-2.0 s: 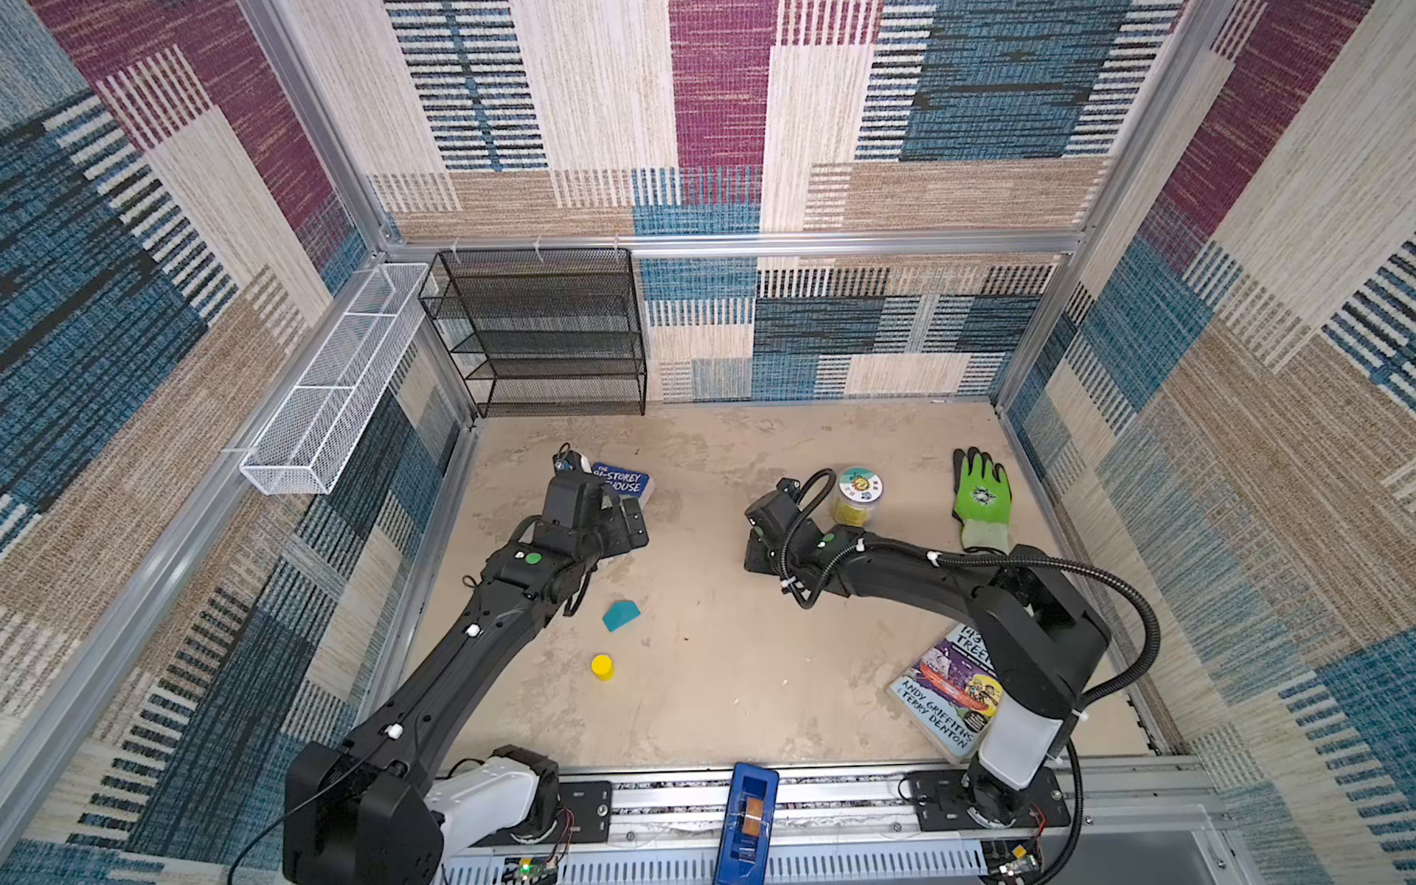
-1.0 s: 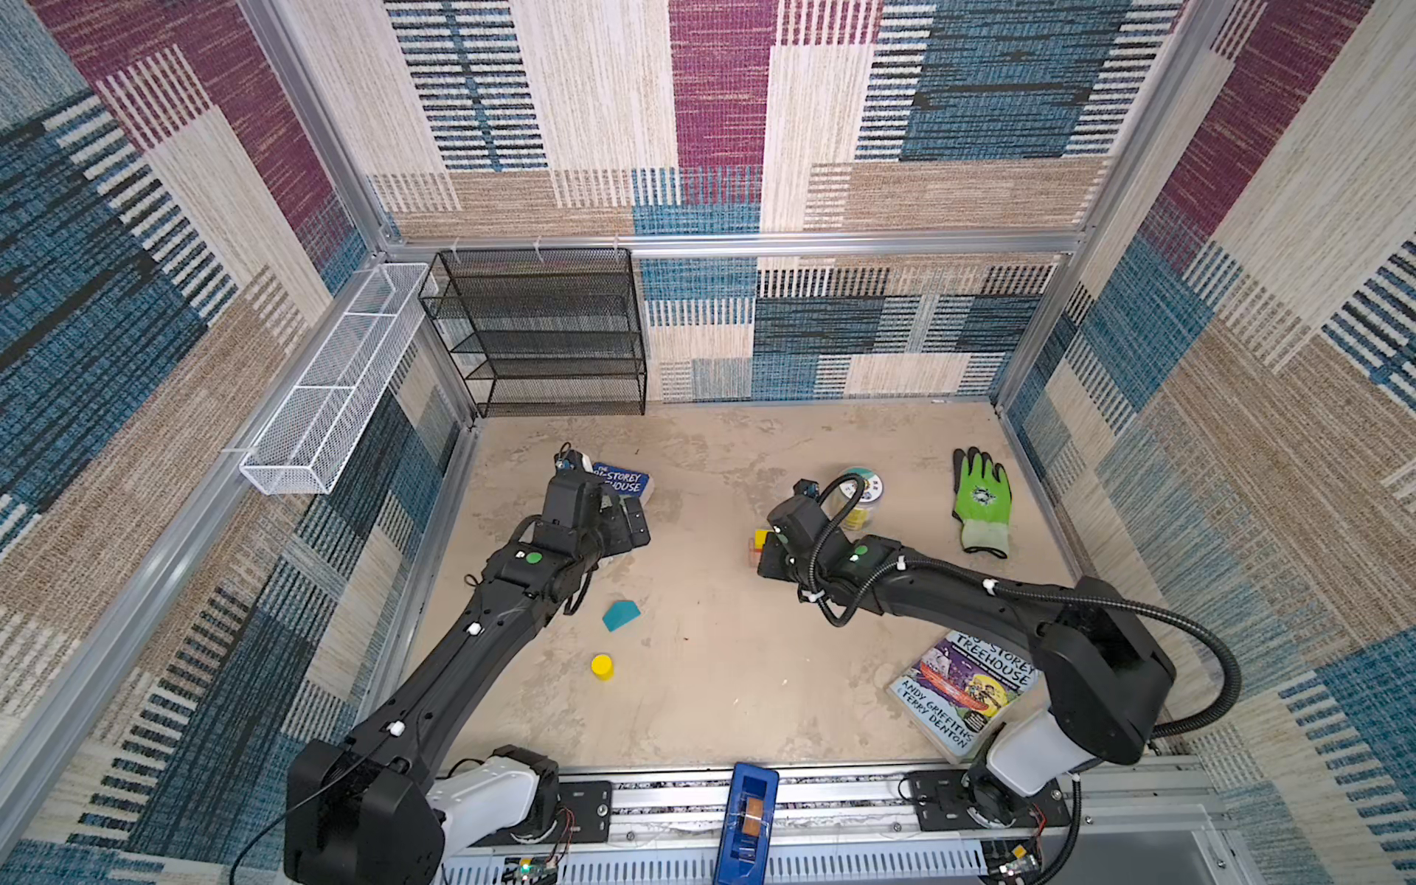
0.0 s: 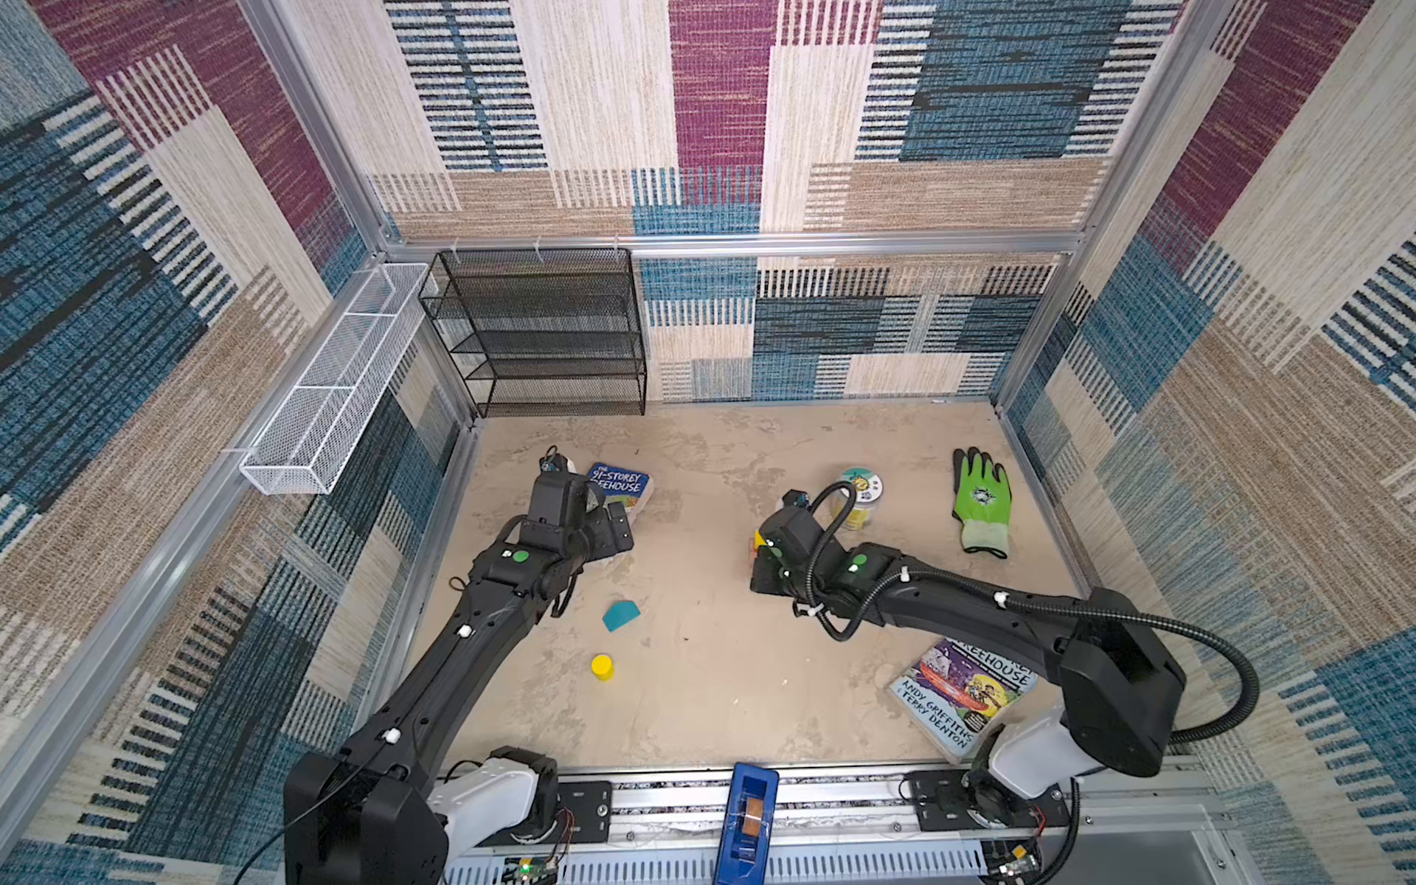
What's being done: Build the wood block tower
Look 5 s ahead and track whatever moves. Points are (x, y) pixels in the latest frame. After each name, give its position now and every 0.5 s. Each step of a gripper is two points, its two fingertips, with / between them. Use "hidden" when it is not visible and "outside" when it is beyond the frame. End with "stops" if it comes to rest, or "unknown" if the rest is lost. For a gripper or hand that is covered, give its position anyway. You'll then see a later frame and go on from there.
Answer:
robot's left gripper: (564, 533)/(621, 518) (521, 553)/(579, 529) (482, 578)/(538, 541) (460, 594)/(516, 551) (459, 597)/(514, 553) (459, 598)/(515, 554) (462, 597)/(517, 554) (463, 597)/(517, 553) (469, 594)/(521, 553) (522, 560)/(560, 535) (598, 533)/(629, 518)
robot's right gripper: (760, 567)/(761, 567) (658, 619)/(678, 611) (588, 673)/(616, 650) (586, 684)/(614, 659) (594, 675)/(617, 655) (597, 674)/(616, 658) (599, 671)/(615, 657) (609, 661)/(623, 650) (650, 641)/(665, 632) (723, 574)/(739, 569) (773, 522)/(788, 518)

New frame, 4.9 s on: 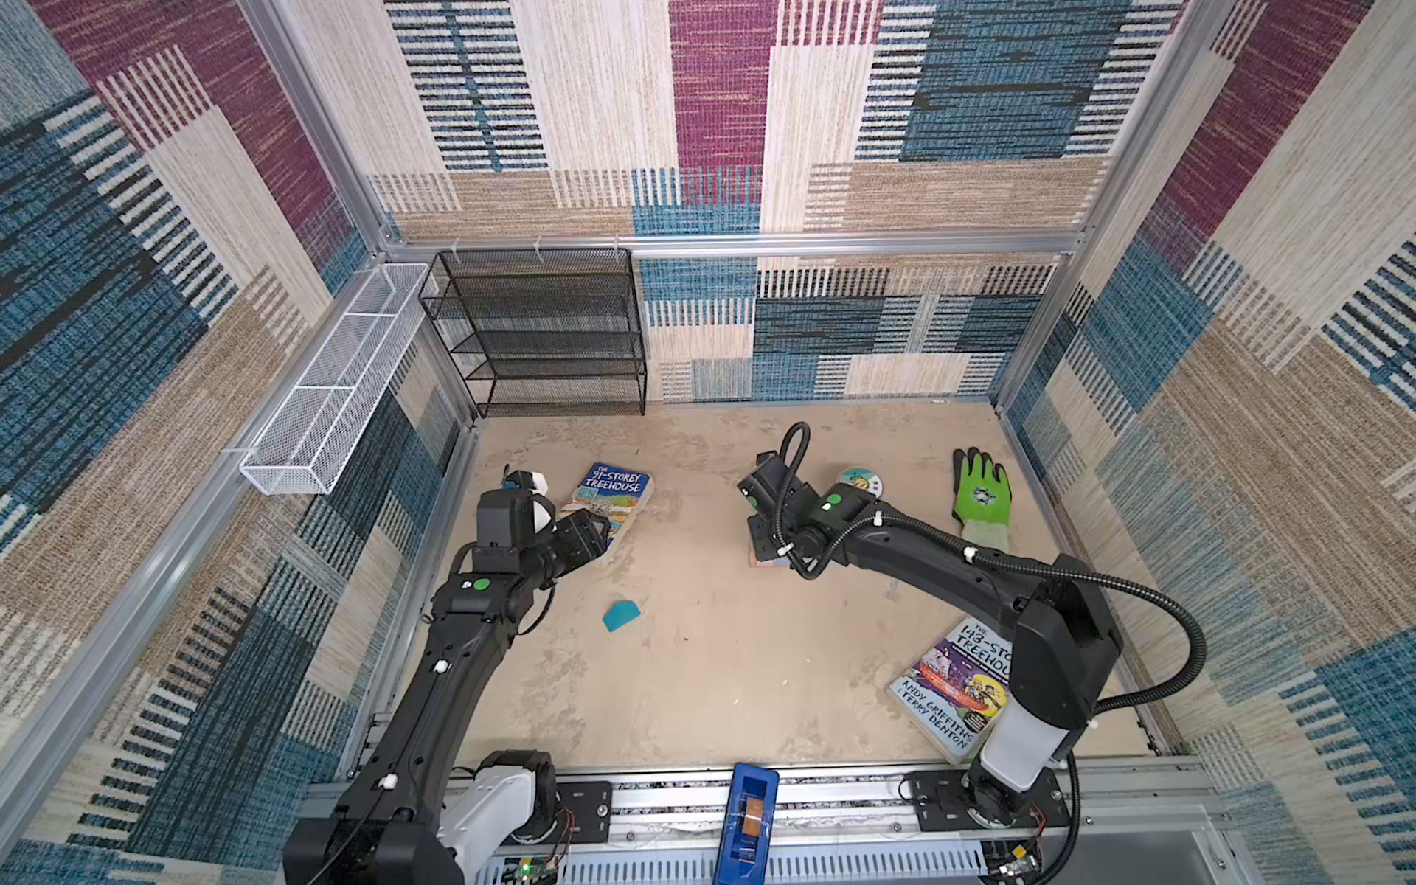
robot's left gripper: (576, 540)/(608, 523) (654, 518)/(683, 510) (687, 515)/(711, 510) stops
robot's right gripper: (765, 532)/(780, 528) (767, 518)/(781, 513) (766, 531)/(780, 527) (766, 539)/(780, 534) (766, 534)/(780, 530) (767, 535)/(781, 531) (766, 536)/(780, 532) (764, 535)/(781, 530) (763, 536)/(783, 531) (760, 535)/(787, 528) (765, 524)/(806, 516)

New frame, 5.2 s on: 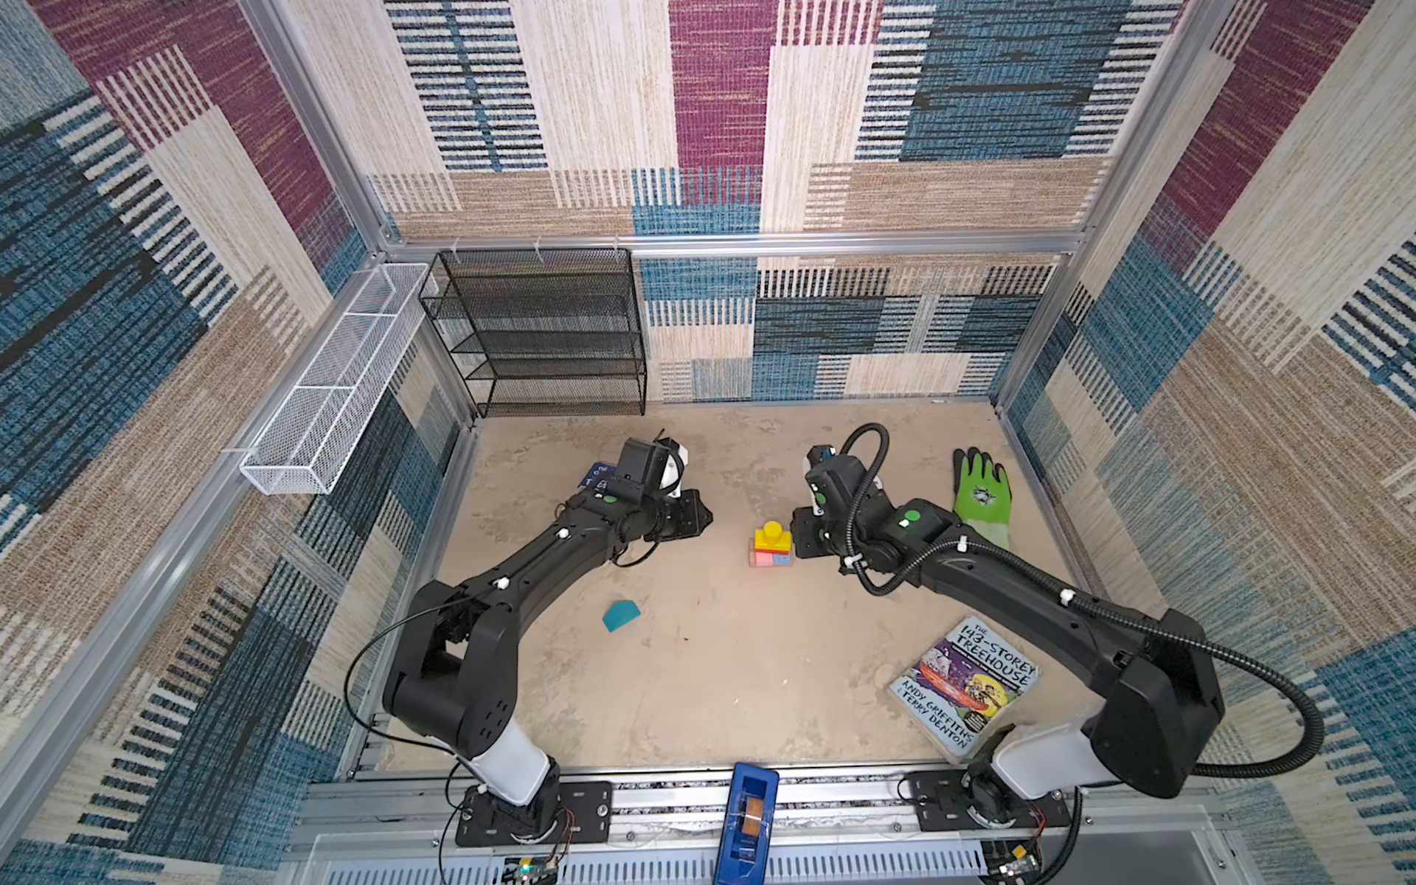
robot's left gripper: (705, 519)/(713, 518) (723, 539)/(724, 539) (740, 541)/(740, 541) (751, 540)/(751, 540) stops
robot's right gripper: (792, 527)/(810, 525) (827, 542)/(828, 542) (817, 544)/(818, 544) (810, 542)/(811, 543) (809, 543)/(810, 544) (809, 544)/(810, 544) (803, 542)/(804, 542) stops

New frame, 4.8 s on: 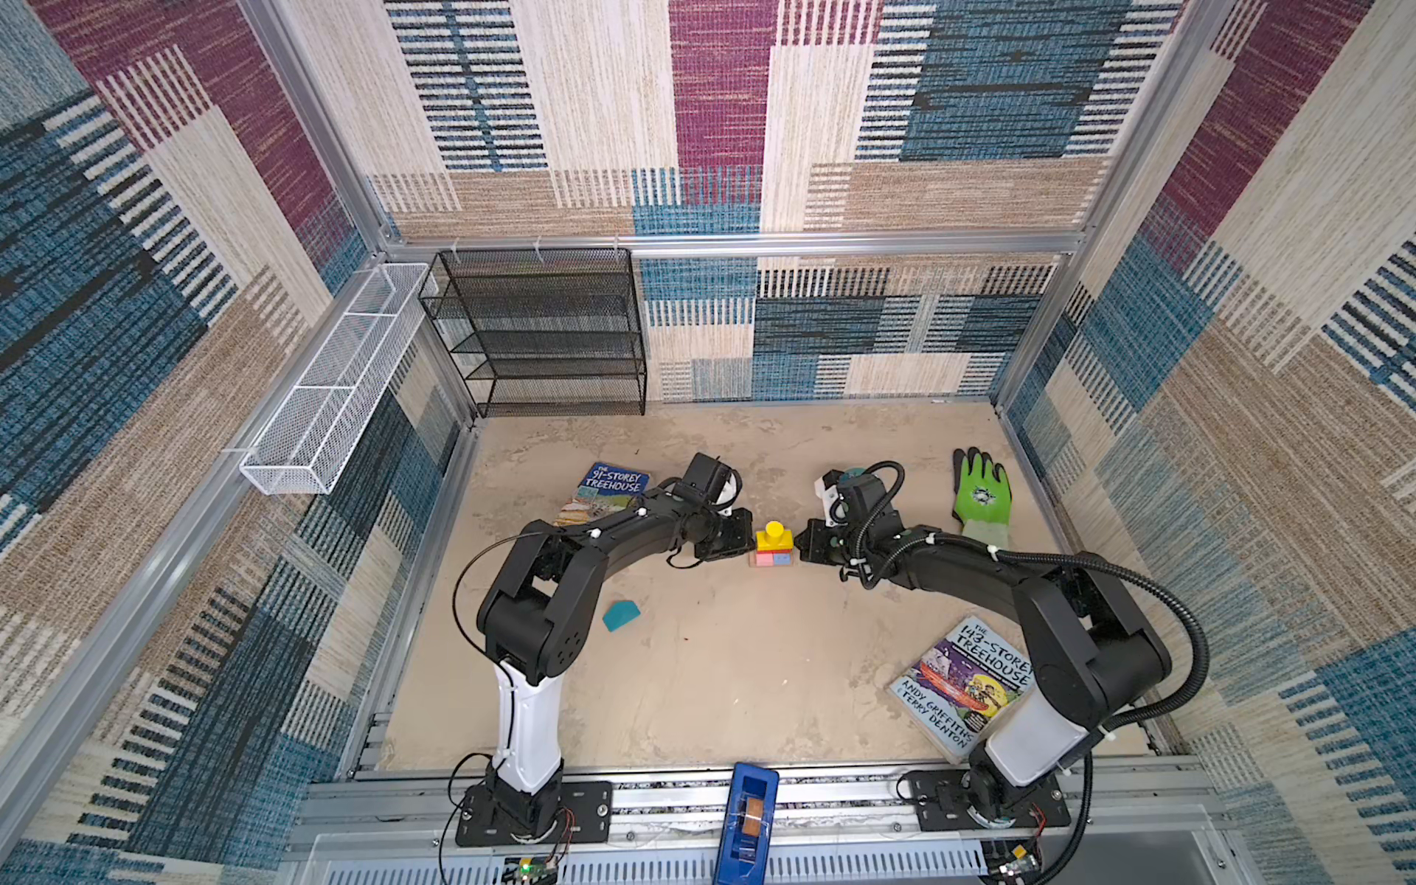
robot's left gripper: (754, 547)/(754, 547) (751, 547)/(752, 547) (751, 547)/(752, 546) (737, 533)/(737, 533) (726, 530)/(727, 530) (753, 528)/(754, 528) (764, 530)/(765, 530) (763, 532)/(764, 532) (735, 522)/(736, 522) (667, 563)/(682, 562) (632, 591)/(648, 587)
robot's right gripper: (795, 541)/(796, 542) (794, 542)/(795, 542) (795, 542)/(796, 542) (808, 523)/(809, 523) (820, 526)/(822, 526) (822, 529)/(823, 529) (824, 531)/(825, 531) (824, 531)/(825, 531) (826, 527)/(827, 527) (822, 525)/(832, 528) (818, 498)/(859, 513)

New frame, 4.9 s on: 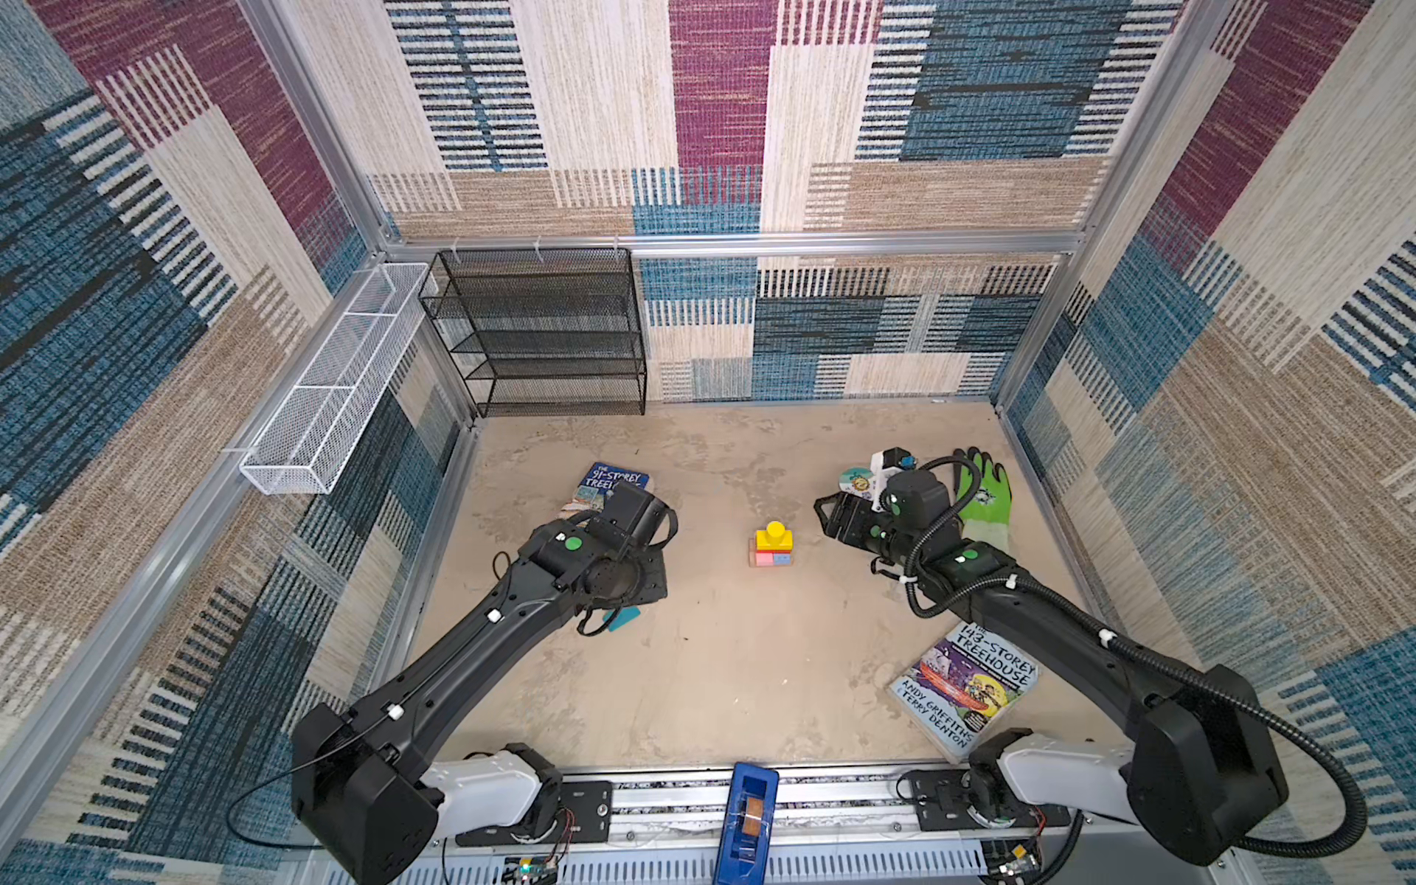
robot's left gripper: (635, 586)/(651, 583) (619, 621)/(634, 612) (597, 637)/(618, 607) (607, 631)/(622, 588) (619, 637)/(626, 595) (620, 638)/(624, 600) (618, 637)/(620, 603) (617, 637)/(618, 599) (613, 643)/(614, 600) (613, 648)/(613, 615) (614, 646)/(614, 630)
robot's right gripper: (816, 504)/(850, 515) (829, 486)/(872, 504) (833, 480)/(877, 499) (836, 469)/(881, 489) stops

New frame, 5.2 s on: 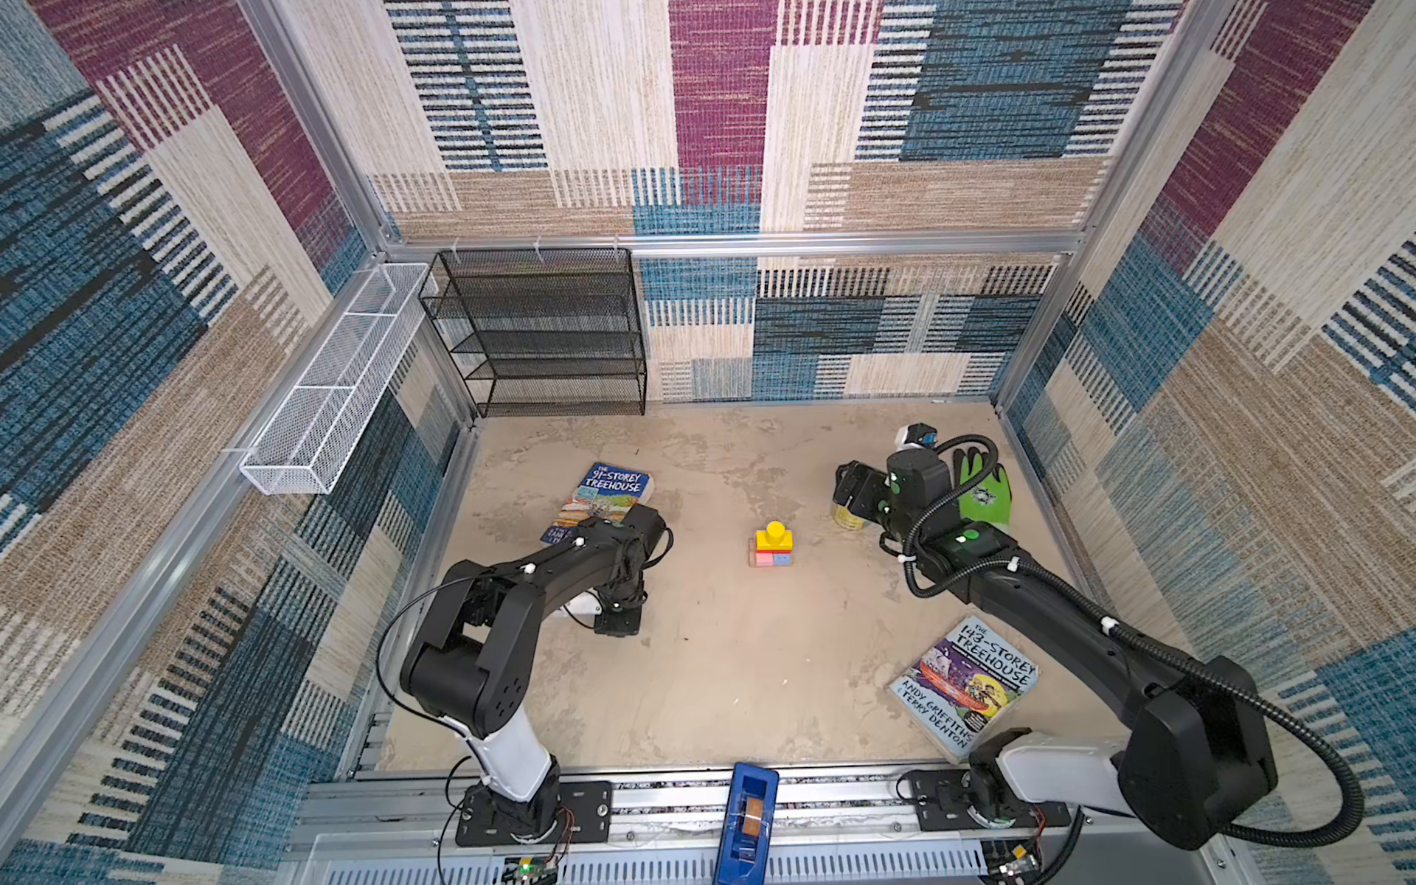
teal block: hidden (666, 593) (668, 589) (668, 589) (668, 589) (668, 589) (670, 589) (680, 559) (699, 508) (728, 456) (752, 454)
robot's left gripper: (622, 635)/(624, 618) (658, 598)/(664, 583) (661, 602)/(677, 572) (660, 597)/(674, 569) (663, 601)/(675, 577) (663, 597)/(675, 574) (665, 596)/(674, 578) (670, 584)/(678, 570) (690, 503)/(705, 495) (718, 458)/(735, 459) (757, 475)/(769, 486)

